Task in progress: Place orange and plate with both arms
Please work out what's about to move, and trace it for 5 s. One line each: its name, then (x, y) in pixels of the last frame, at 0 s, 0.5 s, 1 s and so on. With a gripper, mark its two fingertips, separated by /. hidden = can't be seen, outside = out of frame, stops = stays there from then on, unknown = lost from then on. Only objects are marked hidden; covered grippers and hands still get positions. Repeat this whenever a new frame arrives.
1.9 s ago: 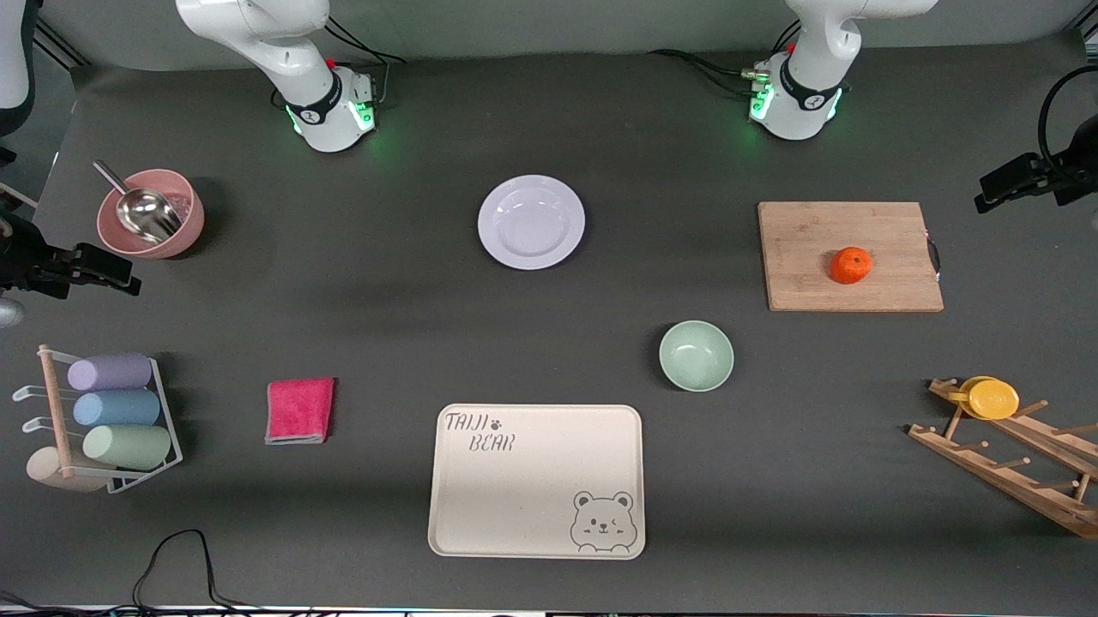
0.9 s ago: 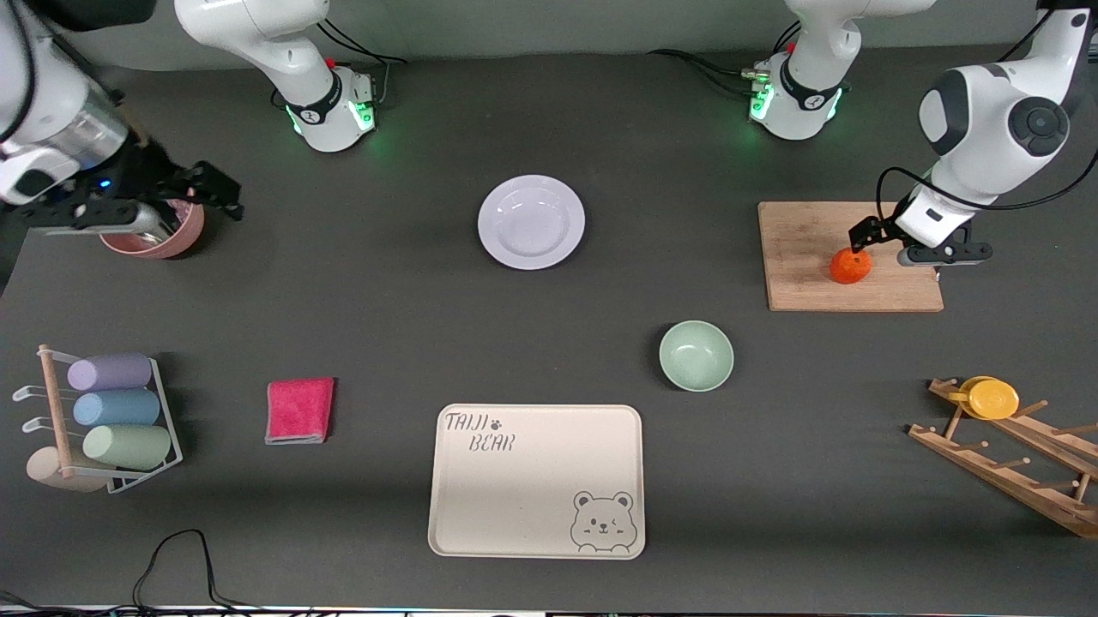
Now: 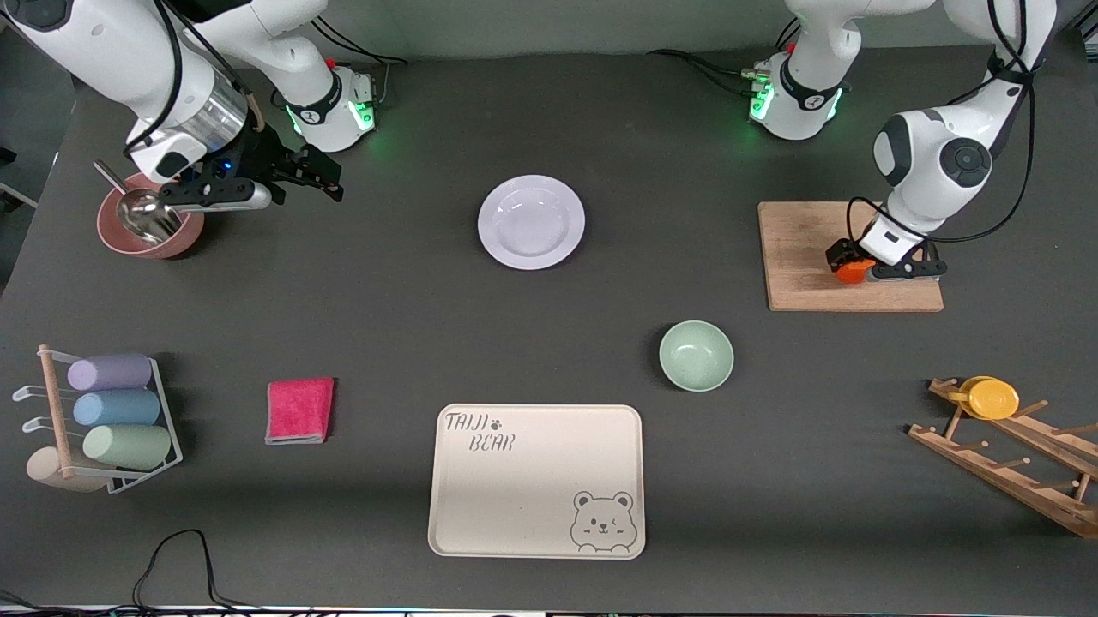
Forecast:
orange: (849, 266) (855, 269) (863, 247) (751, 212) (610, 182) (567, 196) (546, 219) (535, 231) stops
robot's left gripper: (834, 267)/(878, 264) (841, 270)/(873, 268) (847, 256)/(881, 250) (739, 208)/(775, 194) (577, 182)/(609, 171) (517, 206)/(549, 197) (521, 226)/(550, 216) (518, 243)/(558, 228) (586, 284)/(630, 261) (718, 315)/(767, 287) (870, 308)/(927, 281)
robot's right gripper: (286, 200)/(339, 197) (308, 216)/(347, 211) (344, 227)/(367, 216) (377, 242)/(388, 227) (400, 238)/(404, 222) (405, 239)/(409, 223) (403, 242)/(406, 226) (409, 239)/(411, 230) (413, 239)/(415, 230) (445, 235)/(447, 225) (468, 235)/(470, 225)

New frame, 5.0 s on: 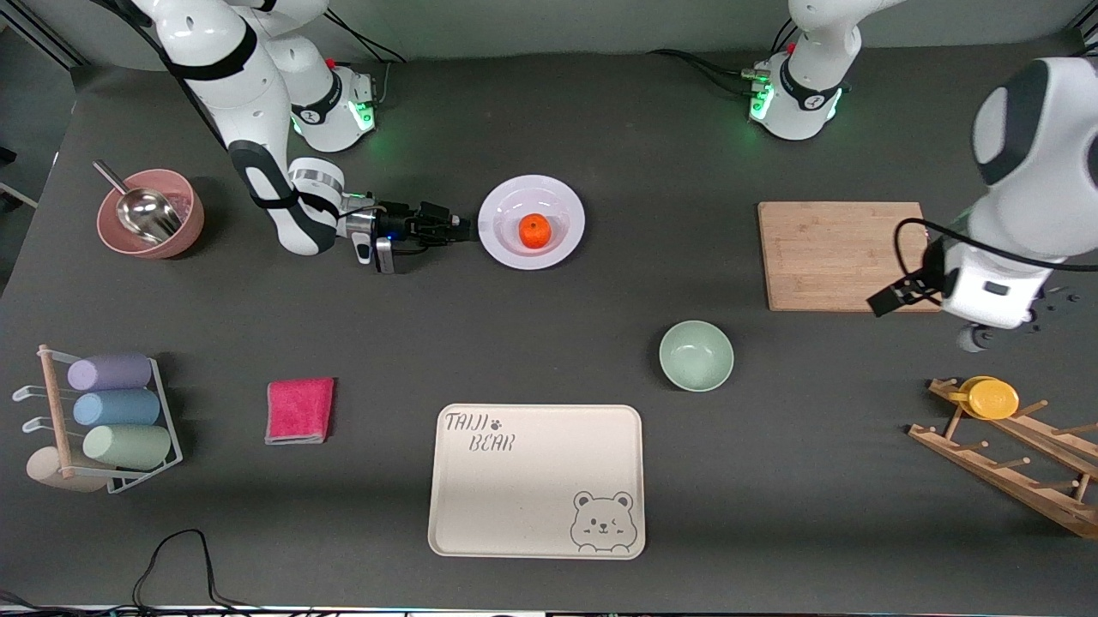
orange: (535, 231) (535, 231) (535, 231) (535, 231) (536, 231) (537, 231) (528, 228) (519, 225) (514, 291) (512, 373) (524, 471)
pale lavender plate: (532, 221) (532, 221) (532, 221) (532, 221) (532, 221) (534, 221) (526, 218) (517, 215) (511, 278) (508, 358) (522, 454)
robot's left gripper: (878, 307)/(934, 281) (943, 258)/(1006, 241) (931, 241)/(993, 227) (920, 232)/(980, 218) (923, 224)/(984, 212) (930, 222)/(992, 209) (927, 223)/(989, 211) (923, 226)/(984, 214) stops
robot's right gripper: (470, 235)/(471, 224) (480, 235)/(482, 225) (484, 237)/(486, 226) (486, 236)/(488, 227) (489, 234)/(489, 232) (492, 234)/(492, 233) (488, 243)/(488, 243) (467, 233)/(467, 232) (447, 267)/(447, 266) (448, 374)/(448, 374) (458, 467)/(458, 467)

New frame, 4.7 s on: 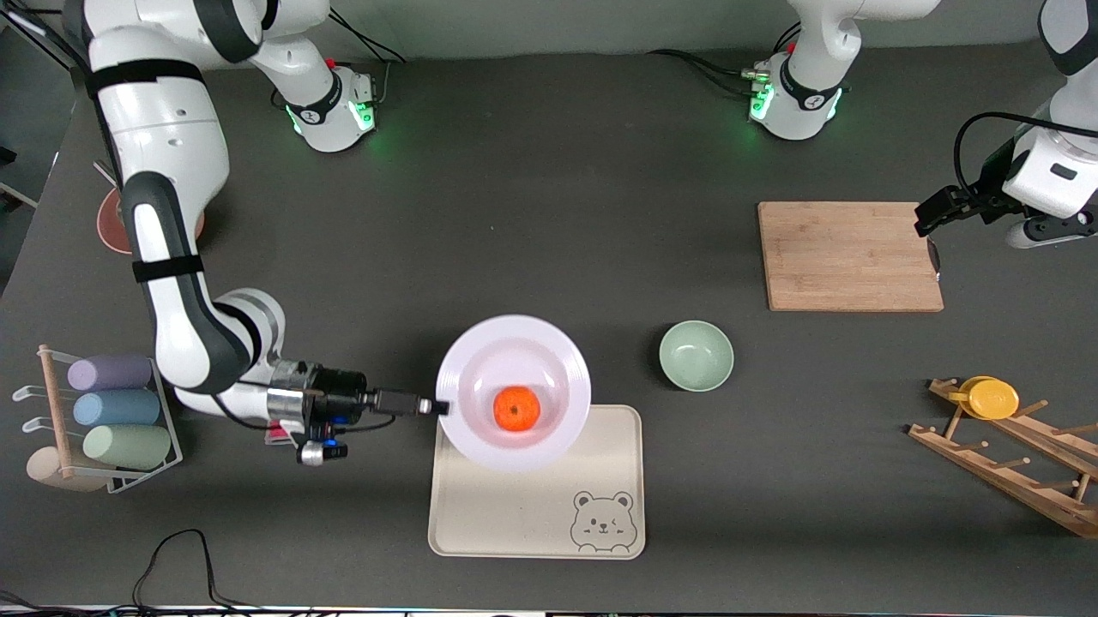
orange: (516, 408) (533, 477) (549, 487) (549, 487) (548, 486) (546, 485) (543, 484) stops
pale lavender plate: (513, 392) (532, 459) (549, 470) (549, 471) (548, 471) (547, 471) (545, 470) stops
robot's right gripper: (450, 405)/(450, 405) (472, 479)/(472, 479) (490, 479)/(491, 479) (496, 473)/(496, 473) (493, 477)/(493, 477) (492, 476)/(492, 476) (490, 474)/(490, 473) (490, 471)/(491, 470) (485, 472)/(489, 468) (478, 472)/(485, 471) (458, 476)/(467, 475)

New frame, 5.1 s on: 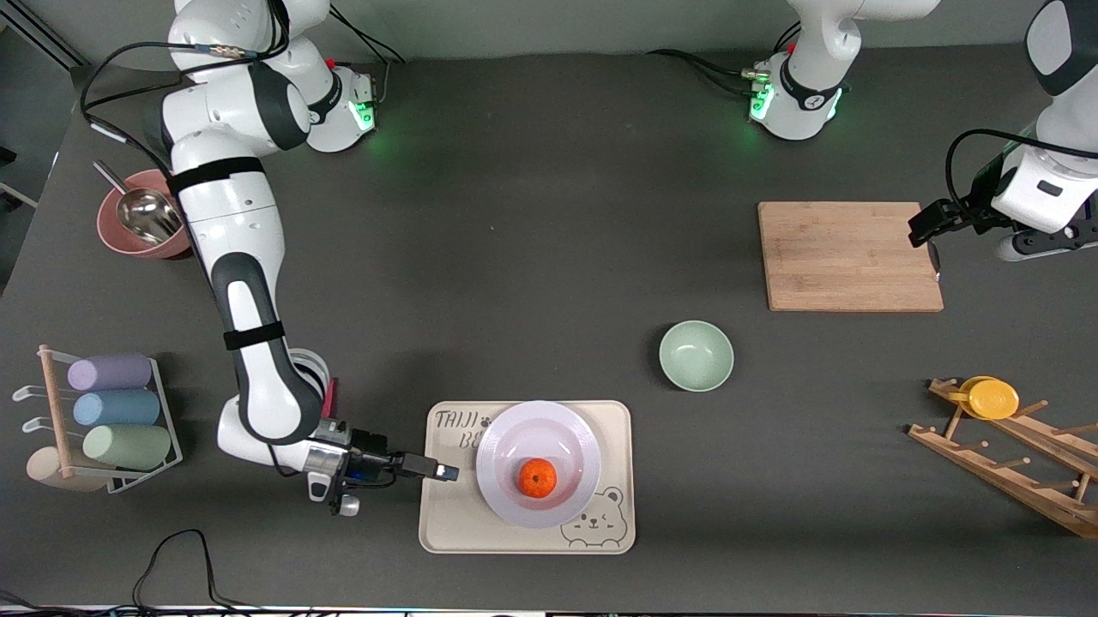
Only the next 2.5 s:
robot's left gripper: (915, 241)/(974, 229) (917, 240)/(977, 228) (927, 240)/(987, 228) (932, 237)/(993, 225) (939, 231)/(1001, 220) (942, 230)/(1003, 219)
robot's right gripper: (448, 476)/(458, 475) (380, 456)/(397, 455) (275, 396)/(310, 388) (148, 309)/(202, 301) (80, 282)/(146, 277) (75, 283)/(141, 280)

